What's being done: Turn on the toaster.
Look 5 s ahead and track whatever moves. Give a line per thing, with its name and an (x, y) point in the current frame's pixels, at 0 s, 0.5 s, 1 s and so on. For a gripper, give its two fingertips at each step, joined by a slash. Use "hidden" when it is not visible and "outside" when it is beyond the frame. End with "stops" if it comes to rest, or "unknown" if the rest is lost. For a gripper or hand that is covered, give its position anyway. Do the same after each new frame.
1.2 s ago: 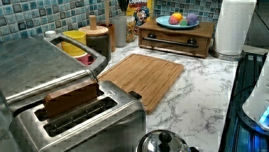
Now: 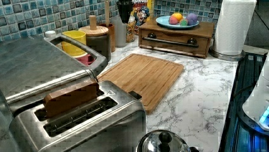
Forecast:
brown toy bread slice: (73, 105) (73, 105) (73, 105) (73, 105) (73, 105) (73, 105) (73, 106) (73, 108) (74, 109) (75, 115) (75, 117)
black robot gripper: (124, 23)/(127, 23) (130, 27)/(133, 27) (133, 33)/(137, 34) (138, 49)/(142, 50) (133, 65)/(138, 65) (128, 77)/(132, 78) (130, 85)/(134, 85) (132, 92)/(136, 93) (134, 100)/(138, 100) (134, 105)/(138, 106) (135, 108)/(139, 109)

